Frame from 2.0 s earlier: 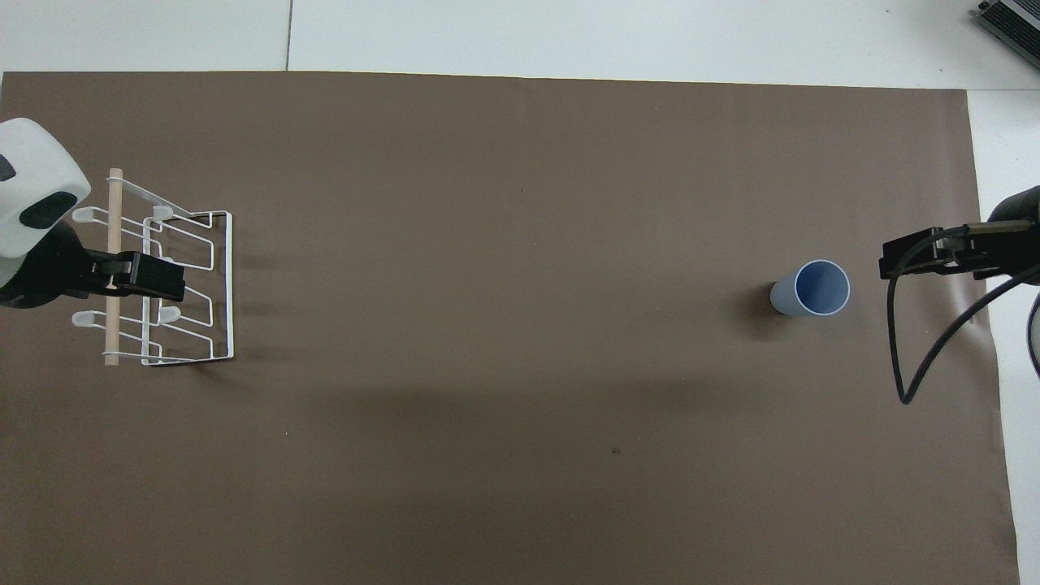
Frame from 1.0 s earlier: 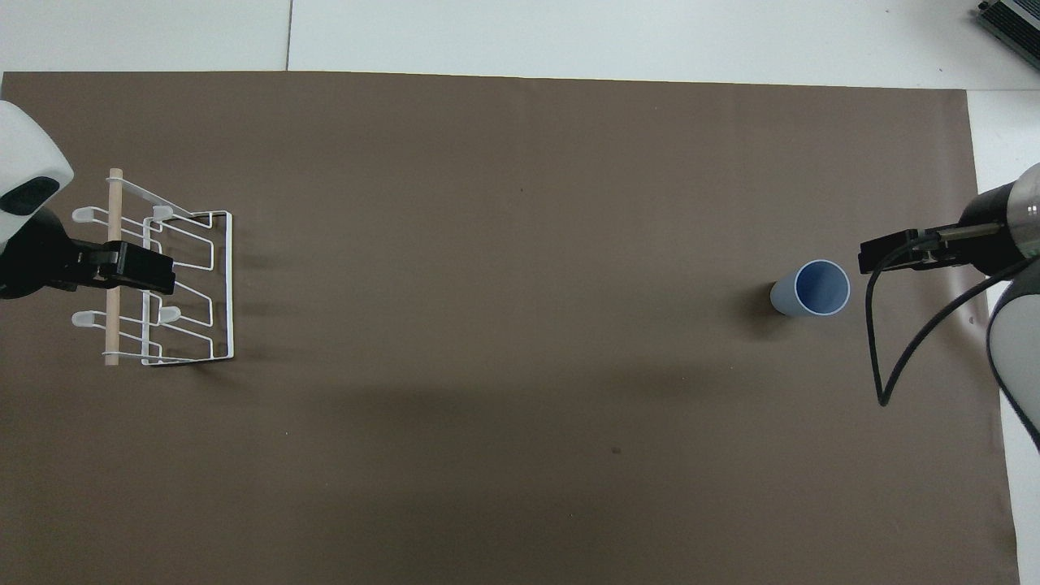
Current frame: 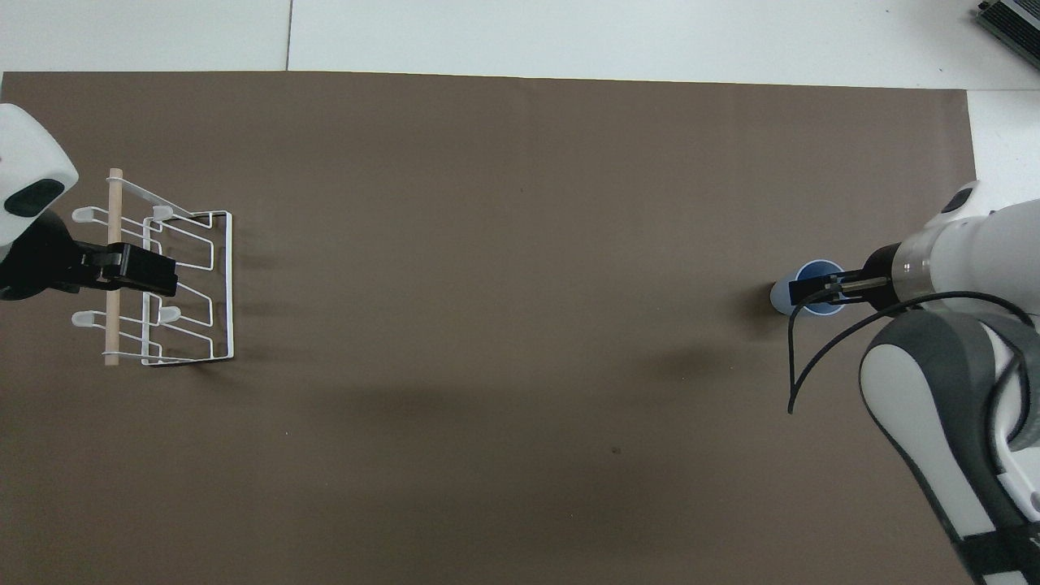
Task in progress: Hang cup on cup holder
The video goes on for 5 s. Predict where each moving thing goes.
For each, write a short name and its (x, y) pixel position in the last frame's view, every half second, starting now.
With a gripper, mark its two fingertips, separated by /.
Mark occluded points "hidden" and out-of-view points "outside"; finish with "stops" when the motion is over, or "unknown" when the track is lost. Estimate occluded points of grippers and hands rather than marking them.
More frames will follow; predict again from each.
blue plastic cup: (811, 289) (811, 289) (809, 294) (808, 292) (807, 296) (803, 301) (775, 294) (684, 274) (581, 261) (516, 264) (444, 290)
robot's left gripper: (174, 287)/(85, 284) (175, 288)/(86, 286) (177, 291)/(88, 288) (178, 293)/(90, 290) (182, 302)/(94, 300) (190, 299)/(105, 298) (189, 300)/(106, 299) (194, 302)/(111, 305) (247, 273)/(189, 323) (293, 226)/(274, 298) (356, 226)/(332, 290)
robot's right gripper: (835, 300)/(772, 306) (820, 306)/(760, 311) (809, 313)/(752, 317) (806, 310)/(761, 313) (787, 304)/(784, 304) (782, 301)/(778, 301) (744, 292)/(741, 292) (658, 269)/(656, 269) (562, 254)/(560, 253) (495, 260)/(494, 259) (415, 302)/(413, 302)

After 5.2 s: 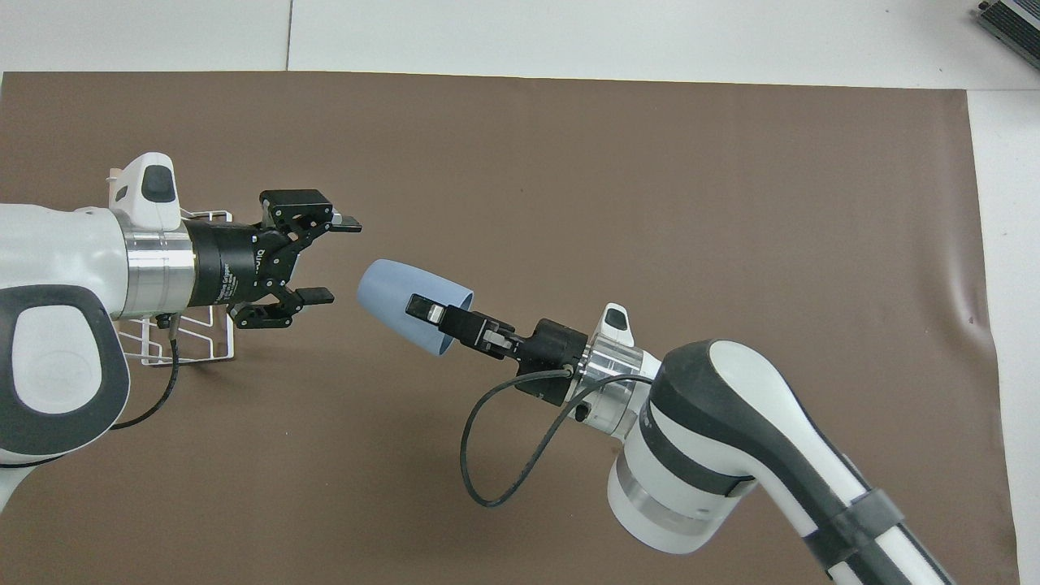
blue plastic cup: (414, 305) (379, 328) (381, 327) (385, 324) (387, 323) (388, 323) (382, 321) (367, 316) (309, 292) (248, 248) (145, 161)
robot's left gripper: (366, 237)/(340, 300) (376, 261)/(345, 324) (370, 266)/(338, 330) (374, 270)/(343, 330) (387, 280)/(362, 329) (387, 280)/(362, 328) (380, 277)/(355, 326) (360, 271)/(337, 321) (305, 250)/(276, 295) (223, 194)/(182, 231) (149, 125)/(96, 154)
robot's right gripper: (397, 315)/(395, 315) (372, 330)/(370, 329) (374, 328)/(372, 328) (378, 325)/(376, 325) (381, 323)/(379, 322) (381, 322)/(379, 321) (385, 321)/(381, 319) (416, 309)/(390, 298) (454, 282)/(413, 282) (546, 213)/(496, 228) (639, 163)/(590, 182)

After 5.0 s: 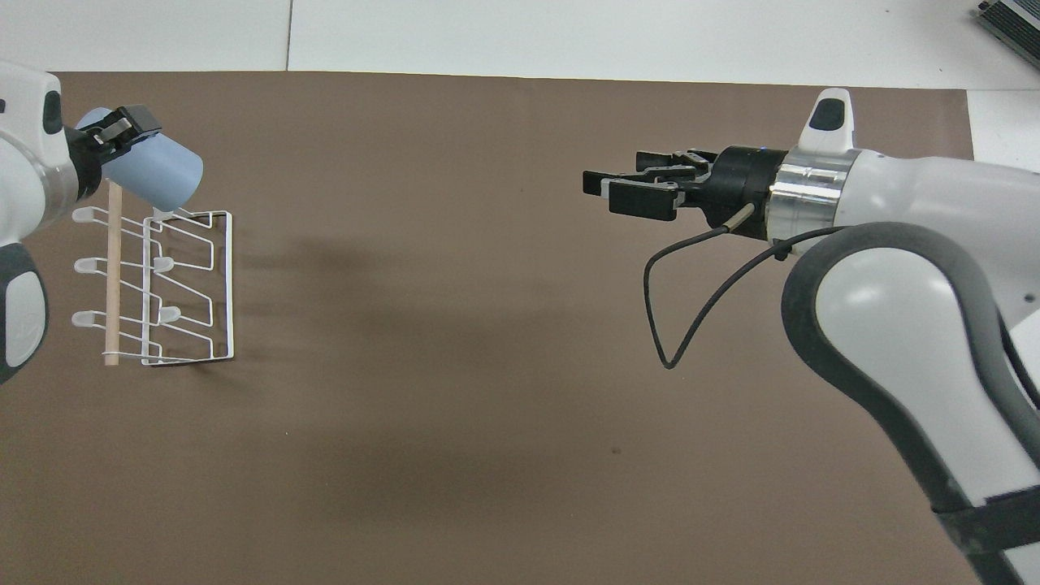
blue plastic cup: (145, 161) (143, 156) (140, 172) (148, 194) (173, 217) (185, 223) stops
robot's left gripper: (149, 126)/(96, 155) (142, 127)/(85, 151) (145, 148)/(89, 168) (155, 166)/(99, 185) (162, 168)/(88, 192) (186, 177)/(115, 202) (197, 205)/(114, 224) (166, 251)/(74, 252) (117, 278)/(26, 272) (132, 281)/(42, 273) (141, 281)/(51, 271)
robot's right gripper: (635, 164)/(586, 182) (704, 184)/(646, 204) (835, 218)/(765, 229) (884, 248)/(807, 242) (910, 254)/(828, 247) (947, 250)/(864, 251) (950, 252)/(870, 250) (946, 255)/(866, 254) (944, 256)/(864, 254) (946, 258)/(867, 256) (960, 262)/(880, 254)

